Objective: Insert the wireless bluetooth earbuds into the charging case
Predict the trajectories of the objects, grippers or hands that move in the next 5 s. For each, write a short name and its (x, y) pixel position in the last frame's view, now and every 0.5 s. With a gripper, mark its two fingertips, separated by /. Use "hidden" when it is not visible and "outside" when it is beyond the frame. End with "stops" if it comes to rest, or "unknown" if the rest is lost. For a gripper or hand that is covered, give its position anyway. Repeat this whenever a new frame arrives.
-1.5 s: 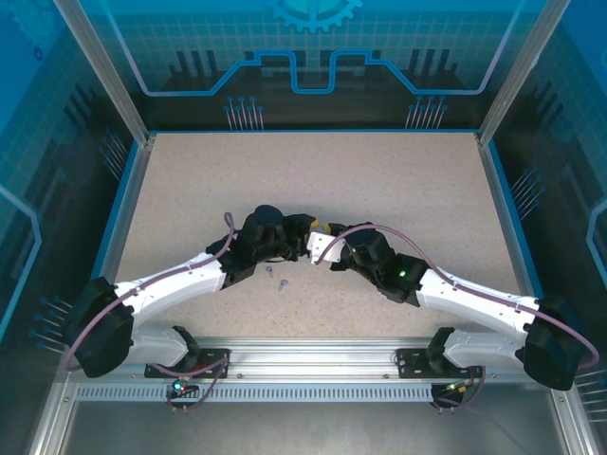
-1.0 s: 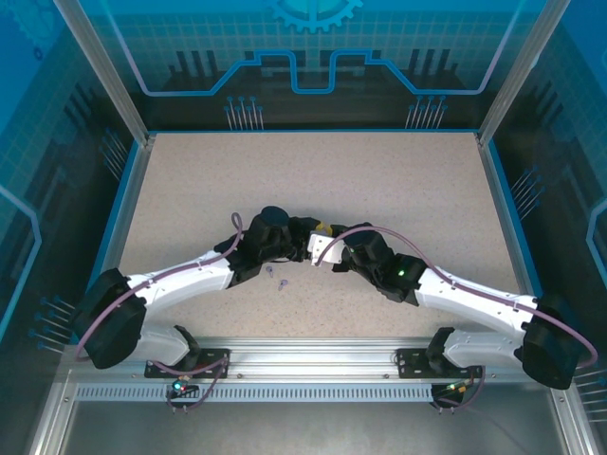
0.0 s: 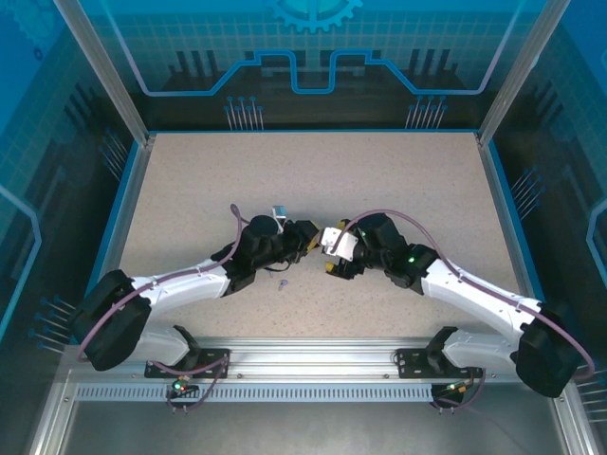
purple charging case: (322, 238) (324, 239) (325, 241) (327, 241) (329, 241) (329, 239) (316, 253) (314, 256) (315, 252) (314, 250) (316, 246)
robot's left gripper: (318, 234)/(320, 230) (324, 235)/(325, 232) (325, 238)/(328, 232) (326, 239)/(330, 231) (333, 242)/(335, 238) (327, 235)/(330, 234) (315, 249)/(318, 252) (314, 253)/(316, 258) (315, 252)/(317, 257) (314, 247)/(318, 258) (302, 224)/(313, 246)
robot's right gripper: (328, 261)/(337, 232) (324, 258)/(332, 229) (323, 249)/(327, 233) (325, 247)/(330, 232) (326, 249)/(332, 234) (336, 256)/(348, 222) (336, 256)/(340, 229) (327, 264)/(326, 240) (320, 264)/(319, 249) (318, 259)/(317, 254) (326, 257)/(326, 253)

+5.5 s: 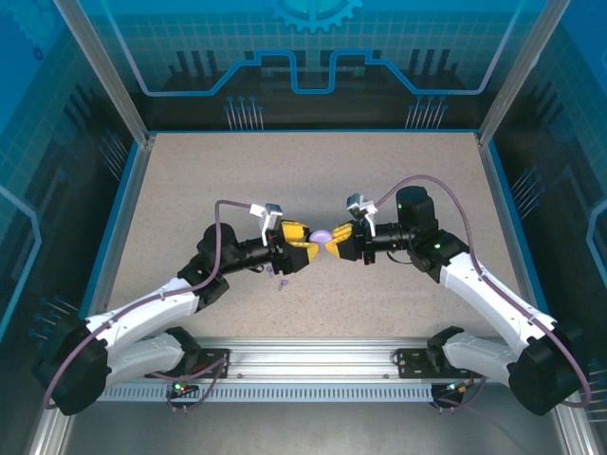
purple charging case: (321, 238) (321, 240) (321, 242) (321, 244) (320, 247) (323, 234) (323, 224) (321, 222) (320, 223) (318, 230) (318, 236)
robot's left gripper: (309, 231)/(318, 247) (318, 238)/(322, 245) (318, 243)/(320, 247) (318, 249)/(320, 254) (318, 251)/(320, 256) (313, 230)/(320, 251) (319, 221)/(324, 238) (323, 223)/(325, 232) (323, 225)/(324, 229) (320, 235)/(321, 241) (318, 240)/(319, 246)
robot's right gripper: (328, 244)/(328, 240) (327, 240)/(327, 236) (329, 251)/(330, 242) (330, 250)/(330, 233) (324, 247)/(324, 242) (328, 235)/(329, 231) (330, 219)/(331, 215) (327, 221)/(328, 218) (326, 222)/(328, 214) (334, 238)/(343, 204) (326, 249)/(333, 212)

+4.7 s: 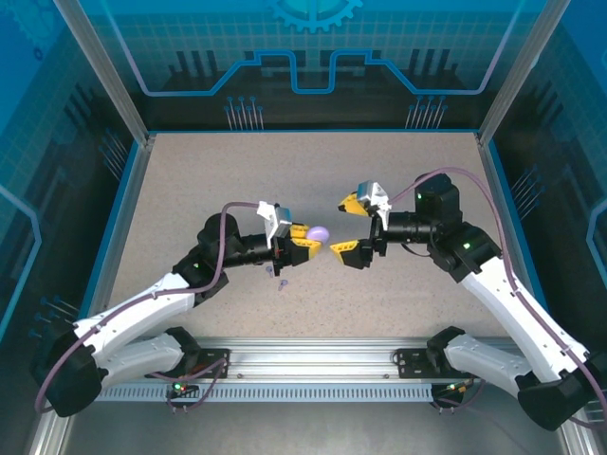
purple charging case: (318, 235) (318, 237) (317, 237) (316, 236) (316, 235) (307, 234) (288, 233) (276, 233) (271, 234) stops
robot's left gripper: (318, 238)/(320, 244) (318, 240)/(320, 247) (319, 240)/(320, 246) (319, 240)/(320, 246) (319, 241)/(320, 247) (311, 239)/(313, 245) (288, 237)/(291, 244) (275, 235)/(278, 242) (270, 237)/(273, 244) stops
robot's right gripper: (332, 246)/(340, 209) (322, 246)/(330, 209) (320, 240)/(329, 205) (318, 233)/(328, 198) (320, 228)/(331, 193) (338, 212)/(357, 185) (315, 253)/(331, 248) (273, 266)/(289, 261) (267, 272)/(281, 265) stops

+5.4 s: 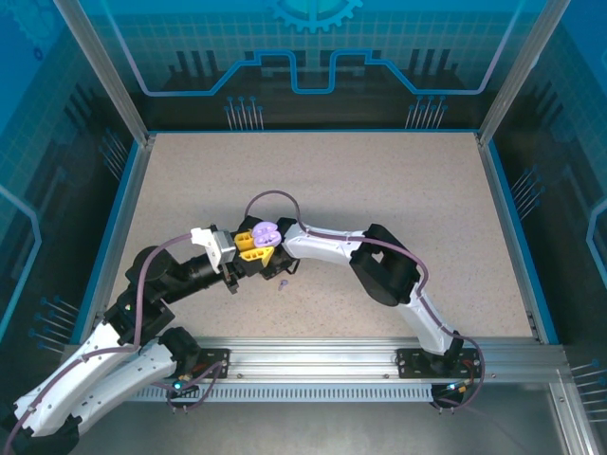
purple charging case: (267, 235) (267, 234) (267, 234) (267, 234) (267, 234) (267, 234) (270, 233) (285, 227) (303, 223) stops
purple earbud: hidden hidden hidden hidden hidden hidden hidden hidden (318, 222) (308, 223) (299, 224)
robot's left gripper: (269, 239)/(272, 246) (268, 238)/(272, 245) (269, 238)/(272, 245) (269, 238)/(272, 245) (269, 238)/(272, 245) (269, 238)/(272, 245) (268, 238)/(272, 245) (285, 232)/(289, 238) (305, 227)/(308, 234) stops
robot's right gripper: (269, 272)/(277, 266) (273, 275)/(282, 268) (275, 279)/(285, 271) (263, 267)/(274, 259) (268, 273)/(278, 265) (269, 273)/(276, 267) (280, 274)/(286, 270) (319, 224)/(325, 222) (328, 213)/(333, 208) (301, 216)/(305, 210) (301, 217)/(306, 211)

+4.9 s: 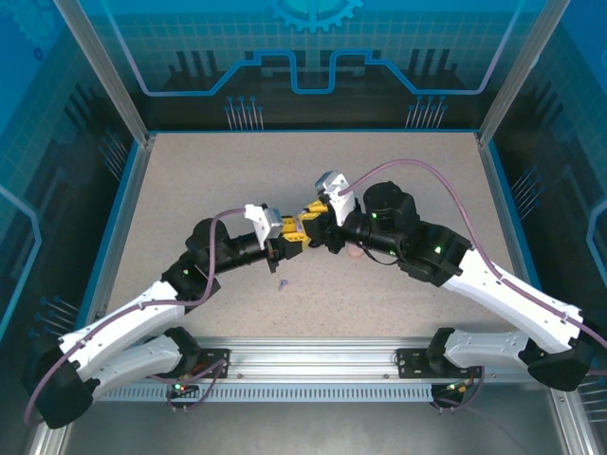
purple charging case: (305, 223) (305, 223) (305, 223) (305, 223) (305, 222) (305, 222) (303, 221) (298, 219) (282, 221) stops
purple earbud: (299, 224) (298, 224) (298, 224) (298, 224) (298, 224) (298, 224) hidden (294, 224) (278, 225) stops
robot's left gripper: (308, 227)/(311, 233) (308, 227)/(311, 233) (308, 228)/(311, 234) (308, 227)/(311, 233) (308, 227)/(311, 233) (308, 227)/(311, 233) (307, 226)/(310, 232) (299, 224)/(302, 230) (283, 227)/(286, 234) stops
robot's right gripper: (301, 217)/(306, 211) (301, 218)/(306, 212) (301, 219)/(306, 213) (301, 217)/(306, 211) (301, 219)/(306, 213) (300, 220)/(305, 214) (296, 226)/(307, 212) (338, 215)/(361, 198) (317, 271)/(338, 261) (274, 276)/(294, 262) (278, 287)/(295, 272)

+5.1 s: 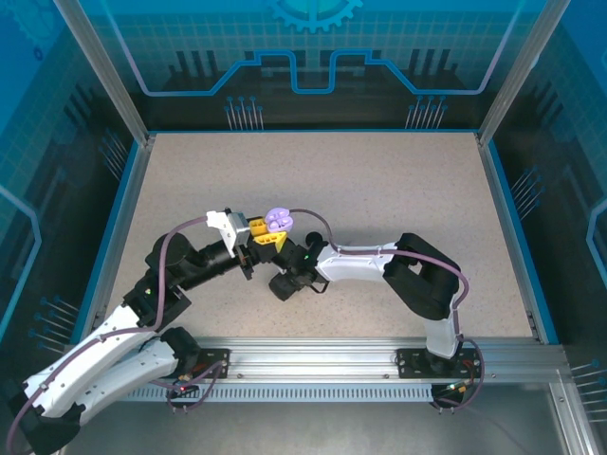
purple charging case: (279, 221) (280, 219) (277, 219) (276, 220) (277, 221) (277, 221) (296, 216) (314, 218) stops
purple earbud: (275, 226) (276, 224) (274, 224) (272, 225) (273, 226) (273, 226) (292, 221) (310, 222) stops
robot's left gripper: (281, 225)/(285, 232) (282, 224)/(285, 231) (280, 224)/(283, 231) (279, 225)/(282, 232) (279, 226)/(282, 232) (279, 226)/(283, 232) (296, 223)/(299, 228) (313, 223)/(317, 229) stops
robot's right gripper: (280, 288)/(296, 274) (283, 290)/(298, 276) (275, 280)/(287, 271) (280, 284)/(289, 277) (281, 284)/(287, 279) (295, 284)/(301, 279) (327, 236)/(334, 233) (339, 209)/(346, 207) (322, 208)/(329, 206) stops

